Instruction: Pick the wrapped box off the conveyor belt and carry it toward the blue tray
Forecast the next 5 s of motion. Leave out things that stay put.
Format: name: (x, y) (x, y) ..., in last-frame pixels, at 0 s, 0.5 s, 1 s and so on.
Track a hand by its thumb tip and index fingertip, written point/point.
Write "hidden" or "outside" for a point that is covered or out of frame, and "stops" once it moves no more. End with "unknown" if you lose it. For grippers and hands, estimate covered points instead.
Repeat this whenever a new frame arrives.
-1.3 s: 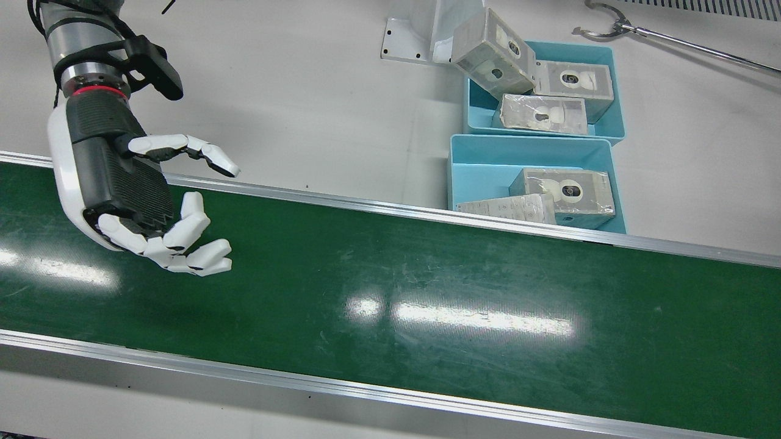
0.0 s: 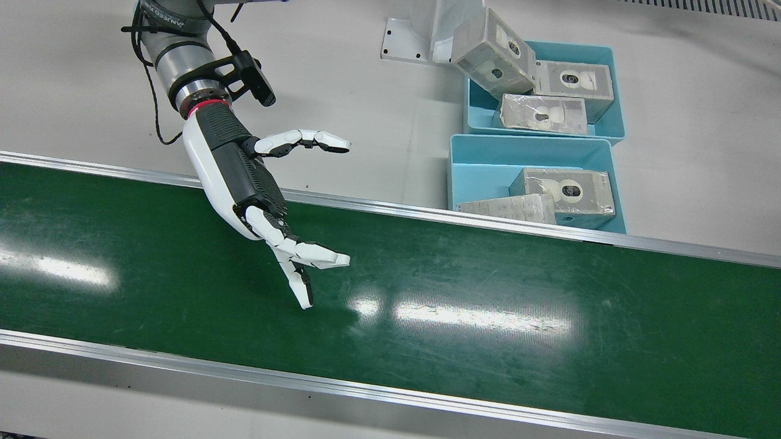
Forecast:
large wrapped box: hidden hidden hidden hidden hidden hidden hidden hidden (778, 313) (771, 308) (764, 304)
wrapped white box: (505, 215) (505, 214) (505, 213) (505, 212) (507, 210) (510, 207) (511, 205) (507, 204) (506, 200) (542, 122) (567, 67)
metal reacher tool: hidden hidden hidden (653, 206) (655, 205) (657, 204) (658, 205) (656, 213) (653, 216) (662, 143) (668, 90)
five-fingered robot hand: (349, 146)/(349, 260) (350, 137)/(344, 252) (351, 127)/(338, 243) (353, 117)/(333, 235) (344, 128)/(324, 238) (336, 138)/(315, 241) (330, 146)/(308, 242) (331, 146)/(310, 241) (332, 146)/(311, 239) (331, 131)/(314, 243) (329, 122)/(313, 247)

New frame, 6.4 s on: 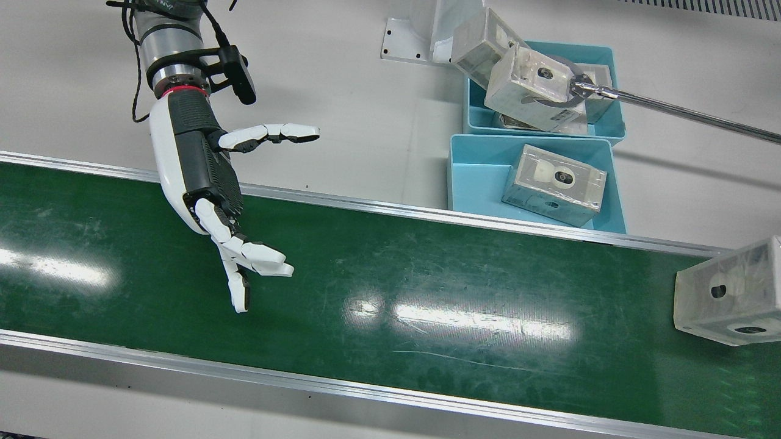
large wrapped box: (744, 293) (729, 289) (714, 285) (697, 282) (672, 278) (644, 274) (616, 270) (587, 266) (558, 261) (539, 258) (525, 256)
wrapped white box: (535, 88) (517, 87) (514, 87) (514, 87) (514, 87) (514, 87) (515, 87) hidden hidden hidden hidden
metal reacher tool: (659, 106) (645, 100) (660, 72) (679, 55) (690, 93) (711, 105) (732, 117) hidden hidden hidden (722, 65)
five-fingered robot hand: (320, 133)/(286, 259) (316, 141)/(284, 257) (316, 150)/(284, 262) (319, 157)/(288, 265) (327, 155)/(300, 261) (328, 153)/(301, 260) (329, 151)/(301, 259) (342, 154)/(316, 254) (356, 158)/(333, 249) (361, 156)/(339, 252) (361, 150)/(338, 259)

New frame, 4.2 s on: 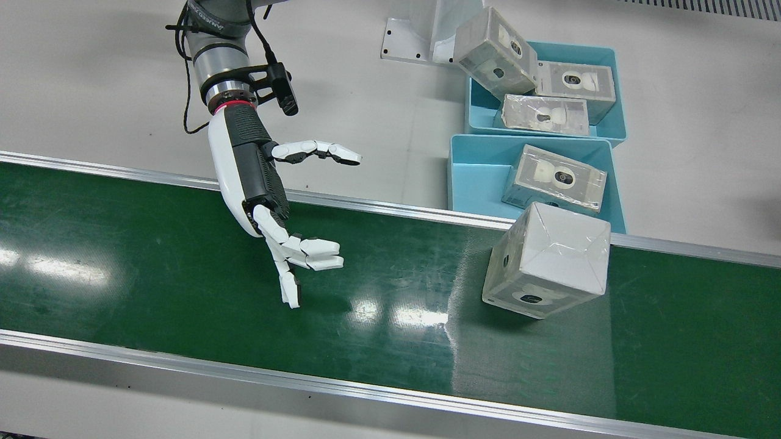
large wrapped box: (548, 260) (534, 258) (516, 255) (483, 251) (450, 246) (434, 246) (419, 246) (426, 220) (462, 159) (491, 144) (518, 138)
wrapped grey box: (495, 52) (495, 52) (521, 65) (643, 125) (763, 183) stops
metal reacher tool: hidden hidden (722, 65) hidden hidden hidden hidden (657, 84) (680, 32) (670, 60) (655, 101)
five-fingered robot hand: (361, 160)/(339, 248) (361, 154)/(339, 254) (363, 151)/(339, 261) (369, 160)/(345, 264) (375, 170)/(351, 268) (387, 180)/(379, 274) (399, 190)/(407, 279) (415, 172)/(434, 245) (436, 116)/(461, 161) (464, 104)/(490, 145) (494, 99)/(520, 140)

